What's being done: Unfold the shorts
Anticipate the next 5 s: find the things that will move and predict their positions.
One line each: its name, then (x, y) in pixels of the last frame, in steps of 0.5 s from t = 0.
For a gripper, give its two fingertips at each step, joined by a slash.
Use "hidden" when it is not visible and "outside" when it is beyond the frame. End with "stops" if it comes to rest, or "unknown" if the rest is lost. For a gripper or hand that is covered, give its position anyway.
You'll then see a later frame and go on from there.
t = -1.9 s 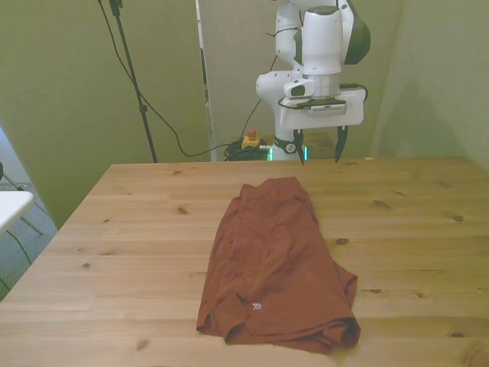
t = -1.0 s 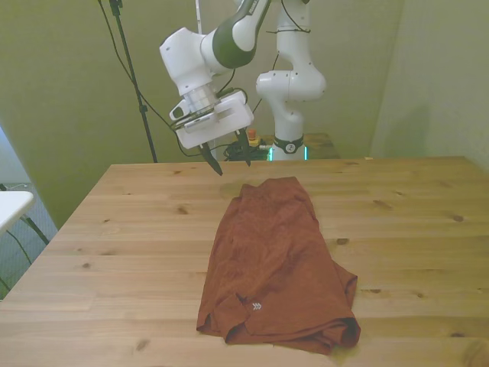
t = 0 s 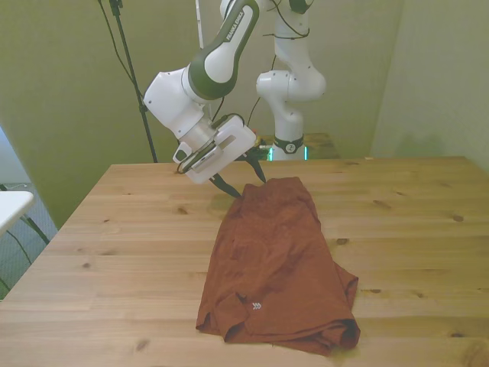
gripper: (240, 194)/(262, 180) (236, 187)/(258, 172) (242, 192)/(264, 176) (245, 194)/(267, 177) (247, 192)/(263, 180) (250, 189)/(258, 183) (256, 182)/(256, 182) (285, 169)/(285, 169) (308, 159)/(308, 159) (329, 157)/(329, 157) (350, 157)/(352, 156)

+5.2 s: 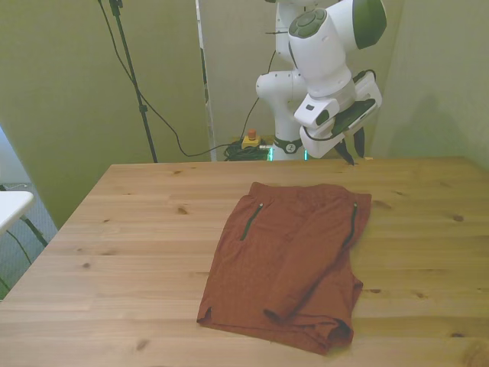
rust-brown shorts: (287, 265) (287, 265) (287, 265) (287, 265) (287, 265) (288, 266) (289, 266) (301, 268) (313, 270) stops
gripper: (352, 161)/(359, 155) (289, 217)/(315, 209) (261, 279)/(303, 285) (267, 292)/(306, 307) (273, 295)/(300, 305) (277, 295)/(300, 303) (350, 294)/(350, 294) (414, 313)/(414, 313) (443, 319)/(446, 319) (428, 320)/(453, 320) (388, 271)/(440, 278)

